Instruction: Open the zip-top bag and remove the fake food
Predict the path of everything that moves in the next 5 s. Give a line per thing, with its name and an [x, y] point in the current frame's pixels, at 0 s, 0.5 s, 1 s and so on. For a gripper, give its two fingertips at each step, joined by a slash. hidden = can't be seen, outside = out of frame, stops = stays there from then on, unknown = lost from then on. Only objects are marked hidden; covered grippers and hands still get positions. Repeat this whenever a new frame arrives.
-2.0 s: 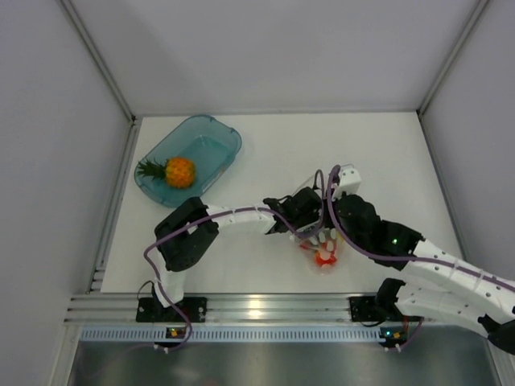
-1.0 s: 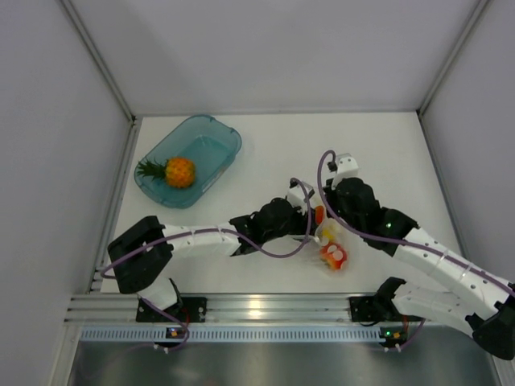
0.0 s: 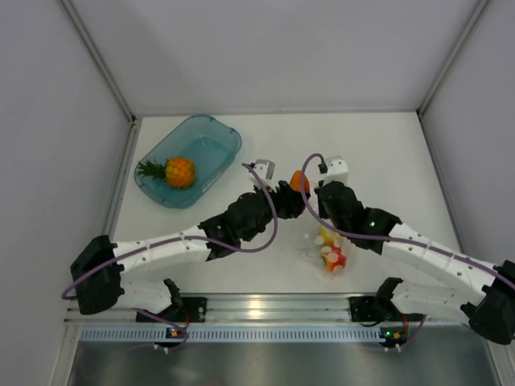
clear dotted zip-top bag: [322, 232] [316, 225] [317, 223] [316, 223] [312, 221] [301, 209] [295, 209] [292, 210] [293, 214] stops
red-orange fake mango: [299, 183] [244, 157] [207, 151] [204, 148] [207, 157] [202, 155] stops
red fake apple: [334, 258] [333, 257] [334, 255] [335, 255] [332, 253] [325, 235] [316, 230] [309, 229] [313, 232] [316, 227] [313, 225]
yellow fake lemon: [327, 236] [329, 233] [332, 229] [332, 229] [329, 230] [315, 215] [302, 213] [290, 214] [293, 217] [297, 213] [293, 211]
robot's left gripper: [293, 191]/[308, 193] [231, 158]/[246, 154] [196, 142]/[209, 135] [194, 144]/[215, 133] [211, 131]/[216, 128] [260, 176]/[267, 177] [277, 202]/[283, 203] [291, 223]/[294, 225] [292, 244]/[294, 247] [294, 243]/[296, 246] [290, 239]/[293, 242]
robot's right gripper: [322, 196]/[322, 196] [324, 194]/[325, 194] [325, 193]/[325, 192] [323, 194]/[324, 194] [313, 191]/[313, 191] [296, 183]/[297, 183] [283, 184]/[283, 184] [283, 182]/[283, 182] [287, 179]/[287, 179] [291, 183]/[291, 183] [288, 187]/[289, 187]

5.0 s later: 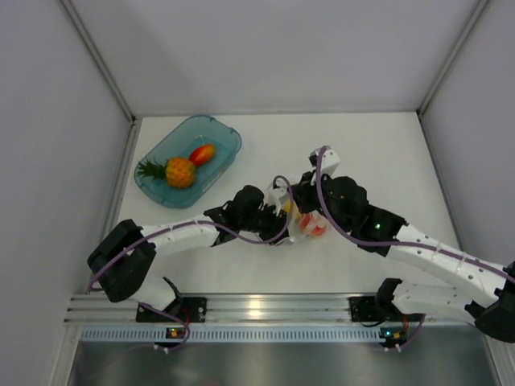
clear dotted zip-top bag: [296, 212] [297, 213] [301, 212] [314, 220] [320, 226] [301, 220] [284, 216] [292, 222] [300, 227] [306, 230] [310, 227]
red fake apple: [313, 225] [309, 233] [319, 236] [333, 247] [341, 252] [312, 244] [286, 243] [292, 249] [299, 255] [304, 257] [308, 245]
robot's left gripper: [290, 239]/[293, 242] [289, 228]/[292, 229] [301, 223]/[313, 224] [314, 237]/[331, 239] [313, 240]/[330, 242] [282, 223]/[303, 228] [270, 224]/[291, 230] [285, 241]/[310, 250] [295, 251]/[313, 258] [295, 247]/[316, 254] [299, 235]/[320, 243]
robot's right gripper: [288, 187]/[289, 187] [289, 192]/[290, 192] [297, 198]/[297, 198] [311, 199]/[312, 198] [317, 203]/[317, 203] [295, 199]/[295, 198] [288, 196]/[288, 196] [306, 200]/[307, 200] [313, 203]/[313, 203] [319, 201]/[319, 201] [327, 190]/[328, 190]

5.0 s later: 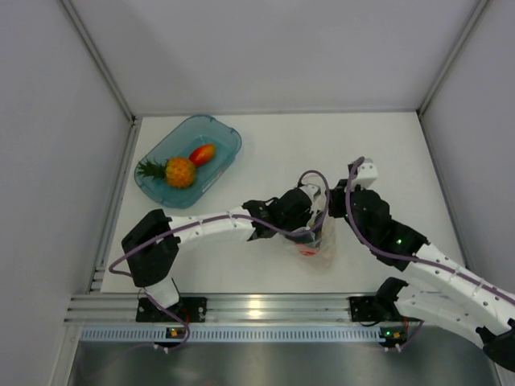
clear dotted zip-top bag: [311, 227] [308, 232] [307, 225] [307, 226] [307, 226] [305, 224] [304, 223] [304, 223] [303, 223] [300, 225] [298, 221]
red fake apple: [308, 244] [303, 223] [304, 212] [309, 206] [313, 204] [295, 184] [255, 150] [211, 137] [204, 138] [203, 137] [198, 137]
yellow fake lemon: hidden [296, 244] [295, 228] [299, 229] [300, 229] [298, 229] [296, 228] [296, 228] [295, 229] [292, 232] [292, 227]
robot's left gripper: [299, 234]/[320, 243] [295, 218]/[315, 228] [294, 211]/[315, 220] [300, 206]/[322, 215] [301, 199]/[324, 208] [293, 185]/[316, 193] [232, 149]/[257, 147] [194, 135]/[215, 128] [186, 138]/[205, 130] [189, 140]/[211, 130] [190, 118]/[214, 108]
robot's right gripper: [328, 190]/[328, 190] [318, 191]/[318, 191] [319, 191]/[320, 191] [319, 195]/[319, 195] [325, 192]/[325, 192] [326, 193]/[326, 193] [328, 193]/[328, 193] [328, 194]/[329, 194] [326, 195]/[326, 195] [322, 198]/[322, 198] [319, 191]/[319, 191]

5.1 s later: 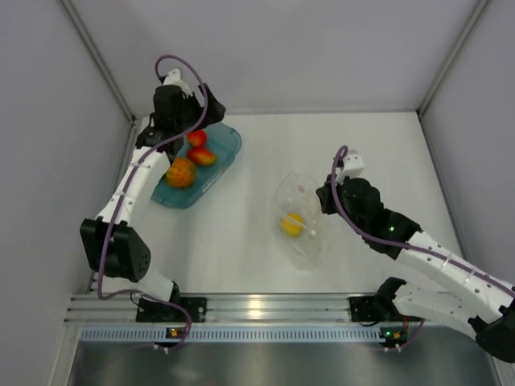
clear dotted zip-top bag: [298, 220] [296, 218] [295, 219] [293, 220] [296, 220] [299, 221] [302, 222] [305, 224] [306, 226] [306, 227] [302, 227]
yellow fake lemon: [292, 224] [294, 223] [293, 224] [291, 225] [294, 224] [297, 223] [298, 227] [299, 233] [298, 238] [297, 240] [296, 234]
robot's left gripper: [198, 118]/[222, 109] [250, 151]/[268, 151] [290, 194]/[300, 197] [296, 201]/[300, 202] [295, 215]/[301, 217] [291, 213]/[303, 216] [291, 215]/[310, 220] [291, 223]/[313, 230] [295, 232]/[311, 238] [290, 230]/[310, 236] [289, 226]/[309, 233]
robot's right gripper: [318, 189]/[318, 189] [316, 187]/[316, 187] [311, 189]/[311, 189] [305, 190]/[306, 190] [308, 187]/[308, 187] [311, 188]/[311, 188] [321, 195]/[321, 195] stops

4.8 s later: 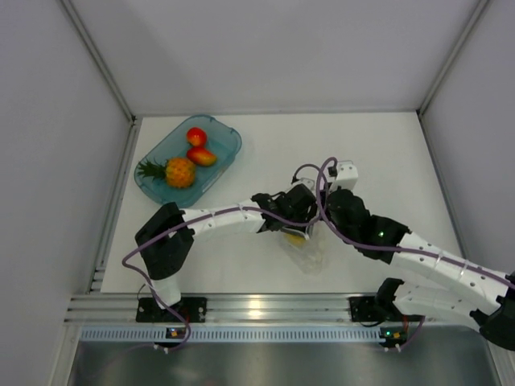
clear dotted zip-top bag: [303, 227] [299, 228] [292, 233] [299, 227] [306, 222] [304, 220] [303, 219] [303, 218] [303, 220] [303, 221] [314, 199]
yellow fake lemon: [296, 236] [295, 230] [293, 214] [302, 203] [310, 199] [305, 186] [285, 166] [222, 148] [214, 150] [220, 154] [219, 157]
robot's left gripper: [289, 227]/[309, 233] [287, 220]/[308, 226] [284, 202]/[306, 206] [295, 192]/[317, 196] [302, 185]/[324, 190] [304, 183]/[326, 188] [270, 158]/[294, 159] [205, 142]/[225, 135] [201, 148]/[219, 141] [204, 149]/[227, 140] [200, 143]/[224, 133]
robot's right gripper: [321, 196]/[322, 196] [318, 195]/[319, 195] [317, 195]/[318, 195] [321, 192]/[322, 192] [328, 190]/[328, 190] [329, 192]/[329, 192] [327, 192]/[328, 191] [329, 191]/[330, 190] [329, 195]/[330, 195] [329, 196]/[329, 196] [336, 179]/[336, 179]

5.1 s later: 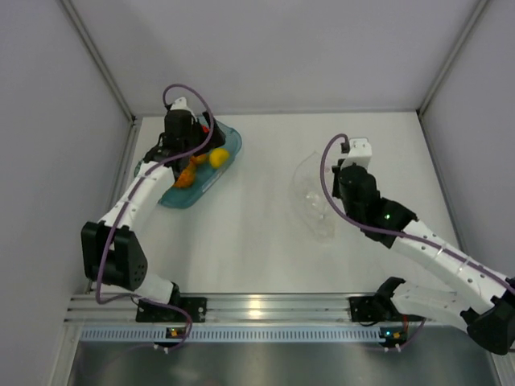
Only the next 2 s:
clear dotted zip-top bag: [315, 196] [337, 187] [338, 185] [317, 193] [308, 191]
yellow fake lemon: [219, 158] [212, 163] stops
robot's left gripper: [199, 146]/[223, 136] [186, 185]/[212, 177] [174, 200]/[202, 195] [158, 202]/[187, 194] [149, 204]/[178, 194]
robot's right gripper: [340, 172]/[341, 172] [360, 155]/[361, 155] [315, 163]/[338, 154] [307, 151]/[341, 148] [346, 183]/[381, 184]

